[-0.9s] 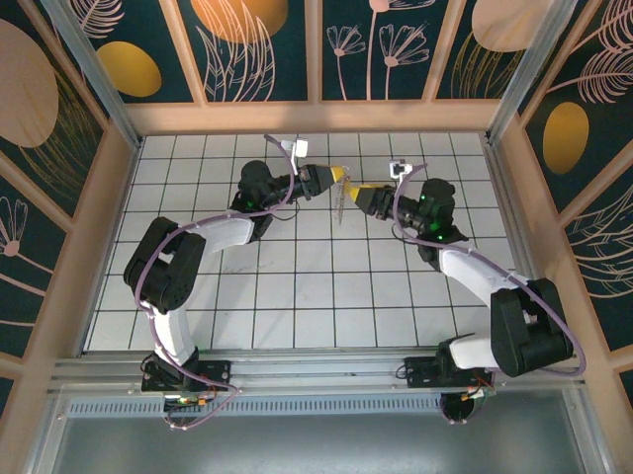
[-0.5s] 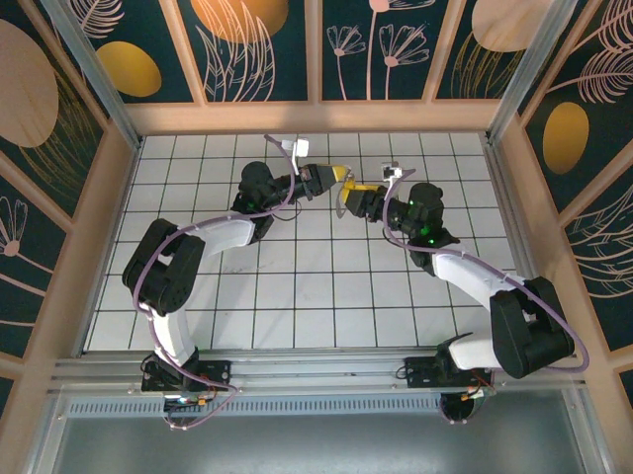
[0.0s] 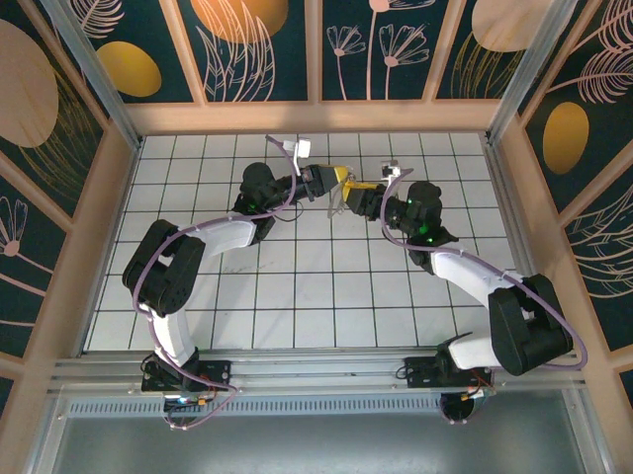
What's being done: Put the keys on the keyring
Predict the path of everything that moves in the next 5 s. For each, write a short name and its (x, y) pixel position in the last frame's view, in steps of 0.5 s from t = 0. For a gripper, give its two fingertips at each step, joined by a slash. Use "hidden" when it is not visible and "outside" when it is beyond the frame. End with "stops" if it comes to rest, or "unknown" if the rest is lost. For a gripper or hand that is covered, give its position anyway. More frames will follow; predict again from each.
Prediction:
metal keyring holder plate: (338, 196) (344, 198) (347, 200) (343, 204) (347, 205) (348, 202) (351, 210) (354, 210) (356, 209) (350, 205) (393, 191)
key with yellow tag: (350, 181) (354, 181) (354, 184) (354, 179) (358, 182) (355, 177) (358, 184) (361, 186) (363, 187) (357, 183) (384, 174)
robot's left gripper: (346, 170)/(346, 170) (345, 169)/(345, 169) (345, 173)/(345, 173) (347, 177)/(347, 177) (348, 181)/(348, 181) (346, 179)/(347, 179) (348, 184)/(348, 184) stops
robot's right gripper: (345, 189)/(354, 186) (350, 189)/(350, 189) (352, 193)/(352, 193) (351, 187)/(351, 187) (358, 188)/(358, 188) (353, 184)/(353, 184) (359, 190)/(359, 190) (363, 193)/(363, 193) (365, 194)/(365, 194) (357, 191)/(357, 191) (381, 182)/(381, 182)

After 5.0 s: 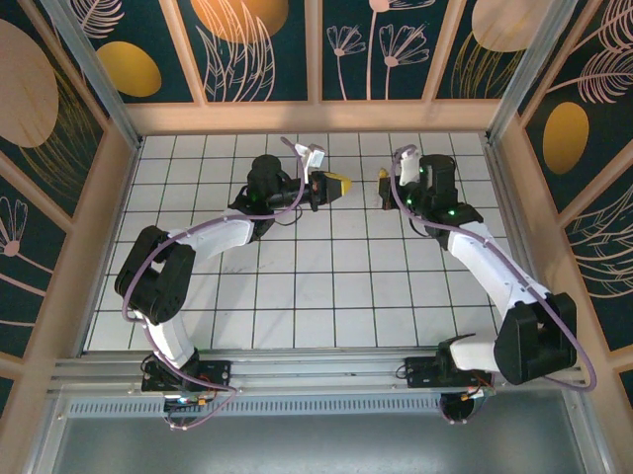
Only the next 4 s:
metal keyring holder plate: (393, 191) (372, 186) (352, 181) (332, 207) (325, 221) stops
key with yellow tag: (384, 174) (372, 168) (359, 163) (352, 222) (334, 254) (329, 257) stops
robot's left gripper: (350, 183)/(350, 183) (333, 174)/(338, 177) (312, 164)/(322, 167) (310, 164)/(321, 167) (309, 166)/(321, 169) (280, 173)/(307, 176) (180, 189)/(217, 180) (153, 225)/(189, 212) (164, 228)/(199, 219)
robot's right gripper: (381, 182)/(381, 182) (376, 186)/(376, 186) (356, 165)/(356, 165) (350, 228)/(350, 228) (332, 260)/(338, 260) (362, 213)/(388, 215) (418, 182)/(448, 198) (432, 196)/(465, 208) (433, 214)/(467, 222)

